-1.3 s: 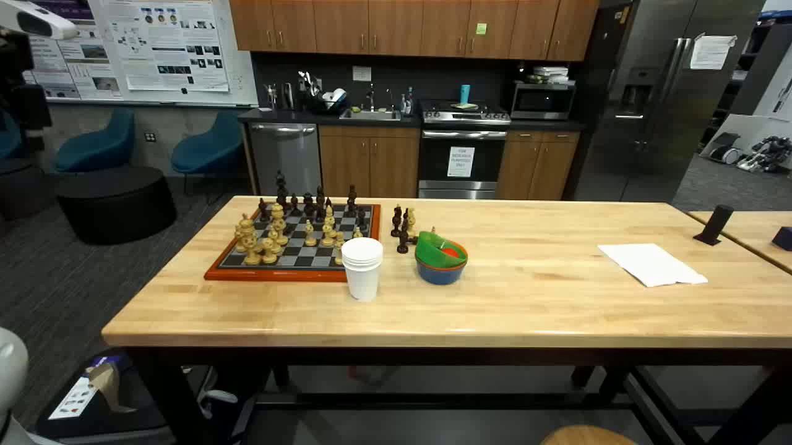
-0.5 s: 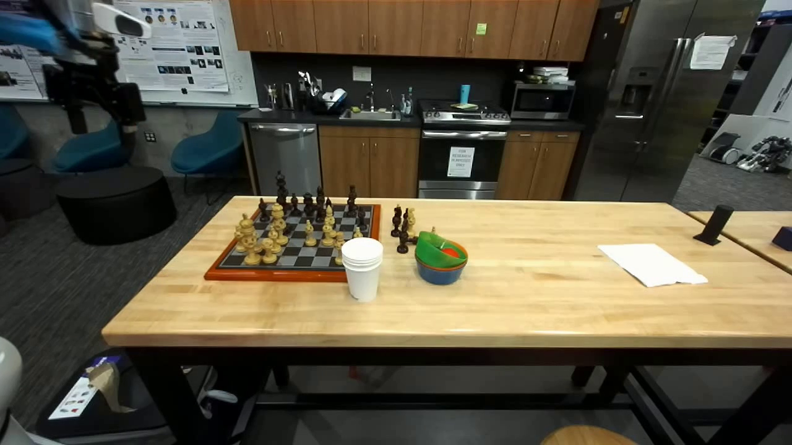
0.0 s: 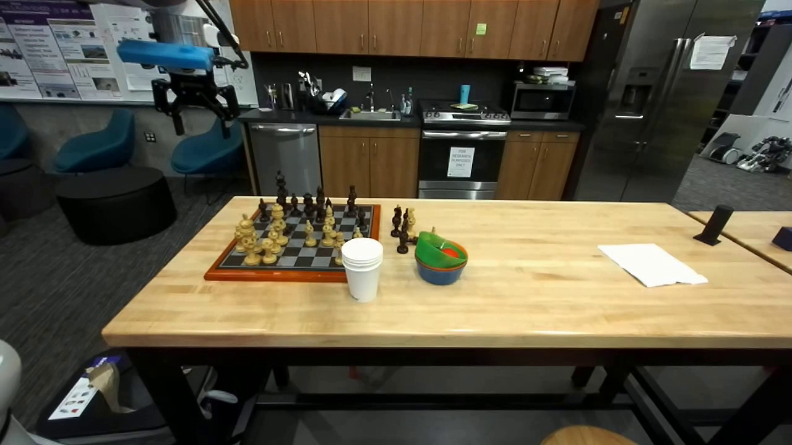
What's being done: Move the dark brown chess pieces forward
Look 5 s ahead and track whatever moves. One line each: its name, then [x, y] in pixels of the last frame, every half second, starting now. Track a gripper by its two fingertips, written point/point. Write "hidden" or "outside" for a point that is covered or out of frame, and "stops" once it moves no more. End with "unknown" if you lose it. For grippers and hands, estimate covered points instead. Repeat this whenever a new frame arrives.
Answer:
gripper: [228, 141]/[185, 137] [258, 146]/[222, 145] [276, 164]/[243, 164] [277, 176]/[245, 174] [276, 177]/[244, 175] [275, 185]/[246, 181] [275, 197]/[248, 192] [278, 205]/[253, 199] [281, 211]/[255, 205] [281, 210]/[256, 205] [278, 213]/[261, 210]

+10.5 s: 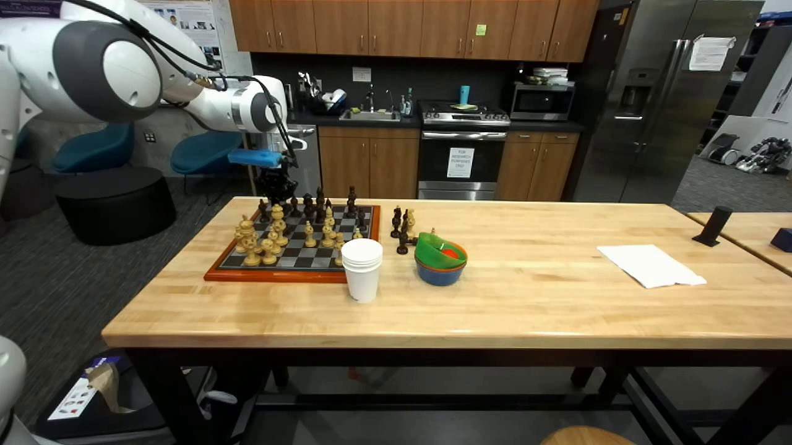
gripper: [281, 213]/[275, 212] [278, 214]/[278, 214] [275, 219]/[274, 219] [274, 218]/[263, 217] [282, 207]/[258, 205] [286, 193]/[259, 193] [290, 189]/[260, 190] [297, 192]/[267, 195] [297, 195]/[268, 198] [291, 200]/[278, 201] [287, 200]/[279, 201]

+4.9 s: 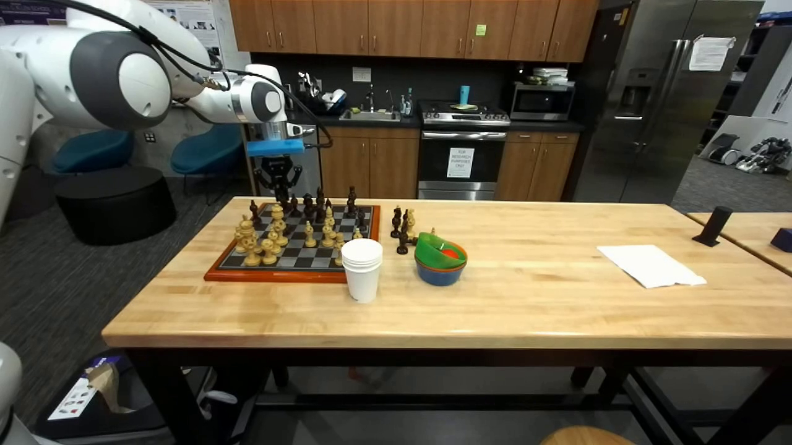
dark brown chess piece: [281, 203] [277, 204] [273, 206] [269, 207] [267, 213] stops
gripper: [287, 200]/[279, 201] [286, 201]/[277, 201] [280, 204]/[272, 205] [275, 206]/[266, 207] [273, 212]/[264, 212] [275, 214]/[265, 214] [283, 209]/[256, 210] [280, 186]/[248, 188] [275, 176]/[243, 179] [264, 179]/[233, 181] [256, 186]/[226, 187]

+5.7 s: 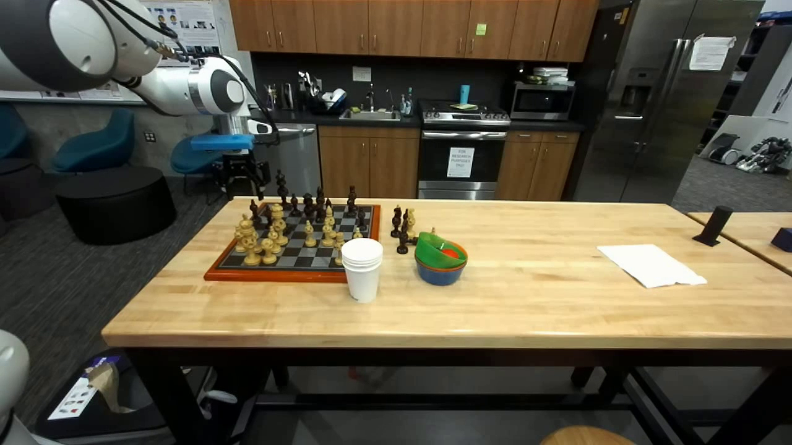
gripper: [261, 201]/[233, 201] [260, 208]/[244, 208] [256, 210]/[248, 210] [258, 209]/[250, 209] [262, 208]/[254, 208] [265, 208]/[257, 208] [267, 208]/[256, 208] [274, 197]/[248, 197] [270, 174]/[238, 175] [266, 155]/[231, 156] [266, 158]/[231, 159]

